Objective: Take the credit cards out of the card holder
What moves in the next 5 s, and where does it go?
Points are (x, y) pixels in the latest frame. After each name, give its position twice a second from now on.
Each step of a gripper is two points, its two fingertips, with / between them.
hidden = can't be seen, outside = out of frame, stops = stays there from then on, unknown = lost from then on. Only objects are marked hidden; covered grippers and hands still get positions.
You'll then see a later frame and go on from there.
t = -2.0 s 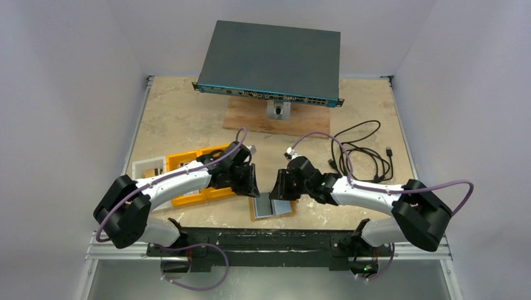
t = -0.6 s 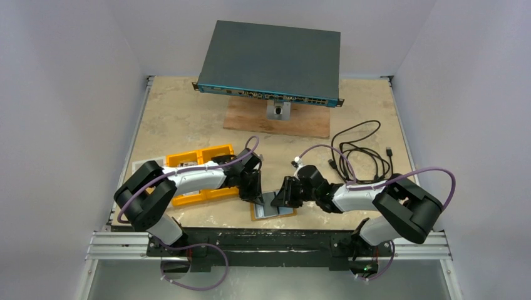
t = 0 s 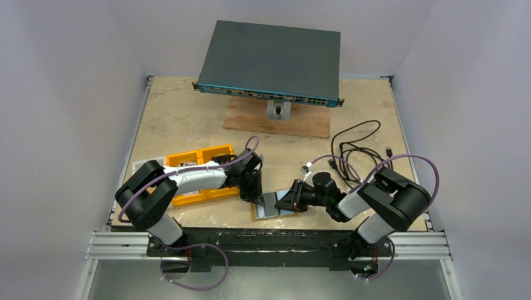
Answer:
black card: (270, 204) (270, 204) (271, 204) (275, 202) (277, 200) (282, 197) (283, 189) (277, 179) (271, 174) (263, 170) (243, 174)
robot's left gripper: (263, 203)/(264, 203) (263, 203)/(264, 203) (263, 203)/(264, 203) (264, 203)/(264, 203) (264, 203)/(264, 203) (264, 203)/(264, 203) (262, 192)/(271, 191) (253, 178)/(264, 174) (258, 177)/(264, 174) (265, 172)/(265, 172) (236, 171)/(236, 171)
robot's right gripper: (275, 204)/(277, 206) (276, 204)/(277, 205) (278, 203)/(279, 203) (278, 200)/(282, 202) (279, 201)/(279, 202) (287, 197)/(287, 197) (288, 188)/(288, 188) (277, 177)/(277, 177) (270, 171)/(271, 171) (270, 171)/(271, 172) (274, 172)/(282, 175)

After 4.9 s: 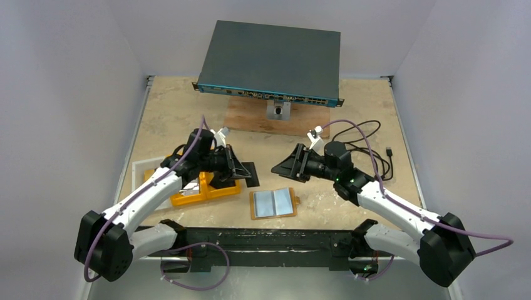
black card: (250, 174) (222, 172) (218, 176) (220, 176) (221, 176) (221, 176) (221, 176) hidden hidden (220, 169) (220, 169)
robot's left gripper: (250, 175)/(250, 175) (220, 175)/(220, 175) (225, 175)/(227, 174) (216, 176)/(226, 172) (222, 176)/(233, 174) (225, 190)/(236, 188) (227, 193)/(238, 191) (243, 200)/(250, 200) (253, 205)/(258, 204) (259, 204)/(260, 204) (259, 204)/(259, 204)
robot's right gripper: (272, 170)/(279, 173) (276, 174)/(285, 177) (277, 174)/(286, 176) (279, 175)/(290, 177) (269, 192)/(282, 192) (260, 203)/(272, 200) (261, 202)/(271, 200) (264, 203)/(266, 203) (265, 204)/(267, 204) (266, 205)/(269, 205) (269, 202)/(279, 202)

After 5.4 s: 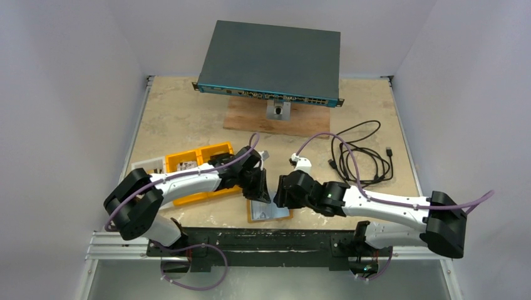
silver card: (261, 208) (261, 208) (261, 208) (261, 208) (261, 208) (262, 208) (264, 207) (267, 207) (269, 207) stops
robot's left gripper: (269, 201)/(270, 201) (277, 202)/(284, 201) (276, 199)/(289, 198) (255, 193)/(264, 193) (253, 200)/(255, 200) (254, 203)/(255, 202) (257, 204)/(258, 204) stops
robot's right gripper: (275, 199)/(285, 199) (280, 198)/(292, 198) (281, 197)/(293, 197) (269, 198)/(277, 198) (265, 198)/(270, 199) (268, 204)/(273, 205) (266, 205)/(271, 205) (270, 204)/(274, 205) (272, 206)/(275, 207) (275, 206)/(275, 206) (278, 205)/(280, 206)

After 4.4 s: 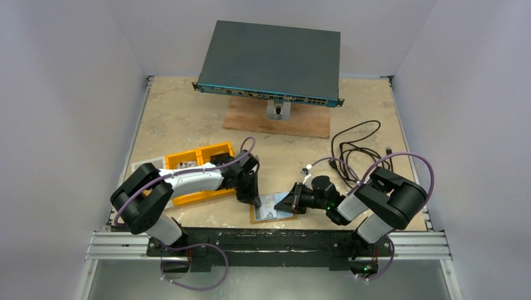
silver card: (269, 207) (272, 206) (273, 206) (277, 205) (281, 200) (277, 191) (267, 183) (262, 181) (242, 177) (204, 170) (193, 176)
robot's left gripper: (260, 204)/(260, 204) (259, 203)/(260, 203) (259, 204)/(260, 203) (259, 203)/(260, 203) (257, 201)/(259, 201) (252, 187)/(265, 185) (255, 186)/(264, 183) (262, 183)/(263, 182) (247, 180)/(247, 180) (189, 175)/(190, 175) (180, 176)/(180, 176)
robot's right gripper: (274, 206)/(275, 207) (278, 205)/(280, 206) (275, 205)/(276, 205) (282, 203)/(282, 203) (286, 197)/(287, 198) (281, 189)/(282, 189) (270, 181)/(270, 182) (268, 179)/(269, 180) (268, 174)/(279, 179) (274, 176)/(291, 180) (276, 176)/(294, 179)

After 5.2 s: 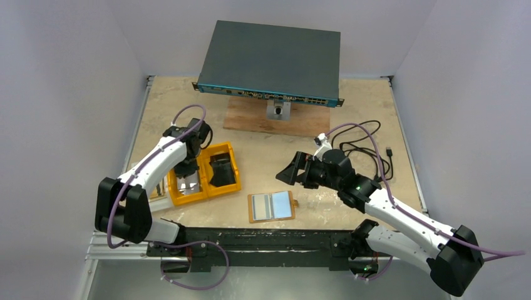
robot's left gripper: (180, 177)/(183, 176) (182, 174)/(193, 171) (210, 177)/(225, 173) (227, 184)/(238, 180) (230, 188)/(240, 183) (239, 199)/(248, 195) (251, 206)/(252, 205) (255, 201)/(256, 201) (256, 204)/(257, 203) (270, 200)/(271, 200) (273, 201)/(276, 201)
robot's right gripper: (277, 176)/(294, 178) (276, 178)/(294, 180) (263, 191)/(282, 191) (257, 205)/(271, 203) (257, 207)/(271, 204) (261, 208)/(265, 207) (262, 208)/(265, 208) (266, 205)/(271, 204) (269, 203)/(275, 203) (277, 197)/(284, 197) (278, 198)/(286, 198)

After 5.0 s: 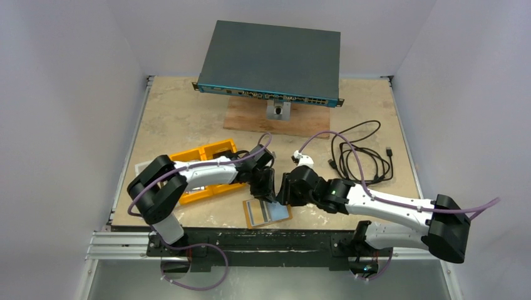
robot's left gripper: (273, 201)/(276, 201) (251, 200)/(255, 199) (249, 205)/(252, 205) (251, 208)/(252, 208) stops
robot's right gripper: (277, 198)/(286, 198) (264, 204)/(272, 203) (260, 205)/(267, 204) (262, 209)/(269, 209) (263, 209)/(269, 209) (267, 208)/(271, 209) stops

